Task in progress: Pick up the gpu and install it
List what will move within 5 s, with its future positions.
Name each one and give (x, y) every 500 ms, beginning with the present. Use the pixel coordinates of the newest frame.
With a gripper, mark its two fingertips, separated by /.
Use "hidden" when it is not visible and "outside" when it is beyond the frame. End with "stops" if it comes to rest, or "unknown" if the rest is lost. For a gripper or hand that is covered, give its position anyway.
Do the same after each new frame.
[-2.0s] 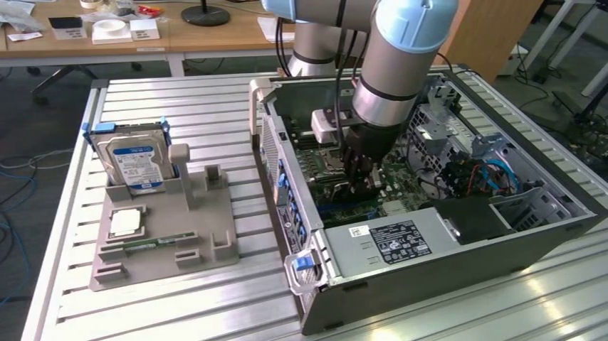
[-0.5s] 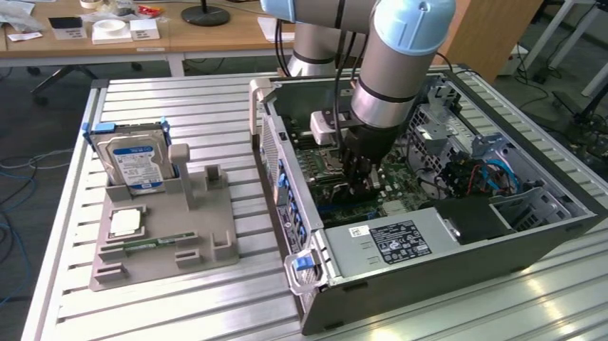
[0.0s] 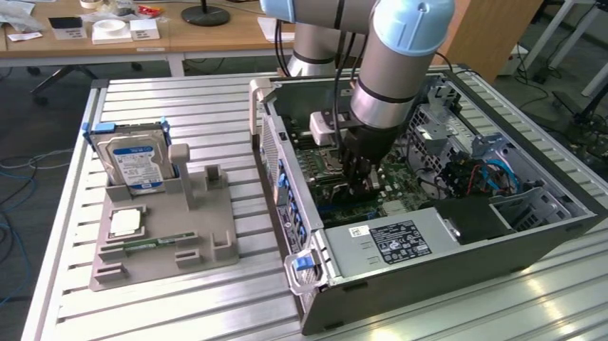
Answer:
black robot gripper: (351, 191)/(349, 187) (351, 191)/(349, 187) (351, 191)/(349, 187) (351, 191)/(349, 187) (351, 193)/(347, 184) (352, 195)/(345, 181) (353, 196)/(344, 178) (354, 195)/(343, 175) (355, 192)/(343, 171) (355, 189)/(344, 167) (355, 188)/(344, 166)

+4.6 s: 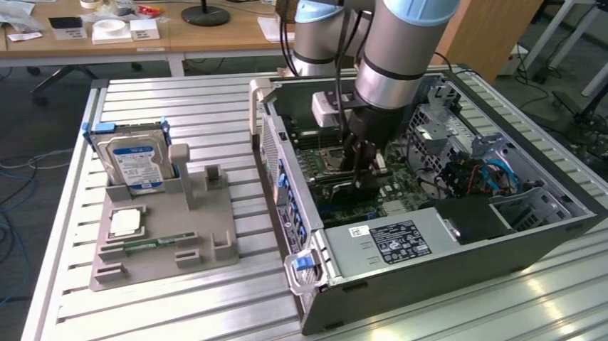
black robot gripper: (355, 189)/(344, 167) (355, 188)/(344, 166) (354, 187)/(344, 165) (354, 187)/(344, 165) (356, 184)/(345, 162) (356, 181)/(346, 159) (358, 178)/(347, 156) (359, 175)/(348, 154) stops

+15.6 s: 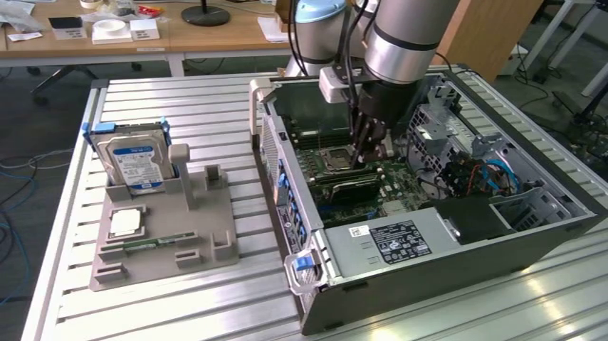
black robot gripper: (352, 168)/(351, 164) (350, 168)/(349, 165) (349, 169)/(348, 165) (349, 170)/(348, 166) (348, 171)/(347, 167) (347, 172)/(346, 168) (347, 174)/(346, 170) stops

